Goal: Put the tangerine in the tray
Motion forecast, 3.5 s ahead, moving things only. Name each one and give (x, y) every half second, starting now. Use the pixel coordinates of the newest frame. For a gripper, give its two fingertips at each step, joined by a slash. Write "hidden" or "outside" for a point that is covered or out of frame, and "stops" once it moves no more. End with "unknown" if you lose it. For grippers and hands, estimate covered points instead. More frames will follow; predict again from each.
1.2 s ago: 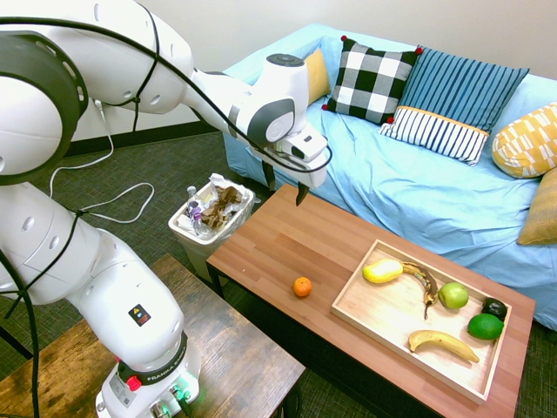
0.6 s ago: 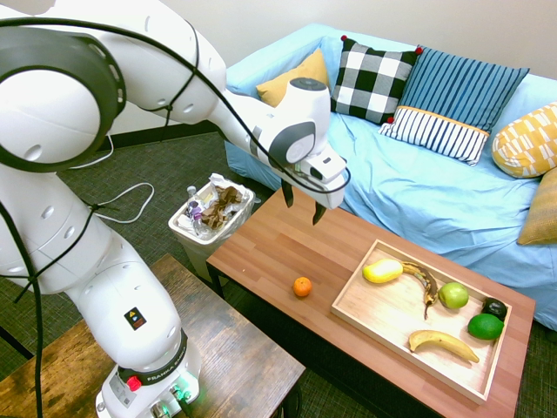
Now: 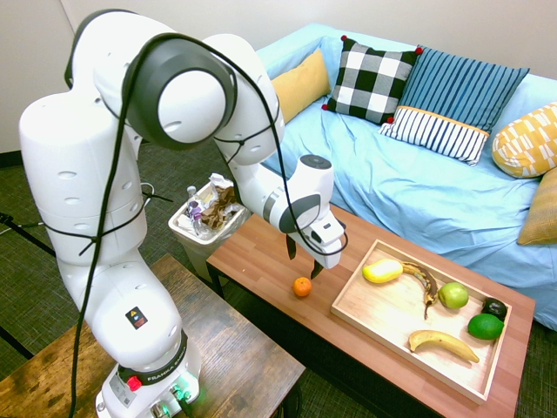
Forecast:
orange tangerine: (302, 286) (302, 286) (302, 286) (303, 284) (335, 278) (368, 285) (388, 304) (382, 302)
gripper: (313, 274)/(295, 256) (308, 290)/(292, 272) (310, 295)/(294, 277) (307, 292)/(296, 280) (331, 273)/(322, 264) (378, 298)/(370, 287) (390, 312)/(385, 301) (383, 309)/(378, 298)

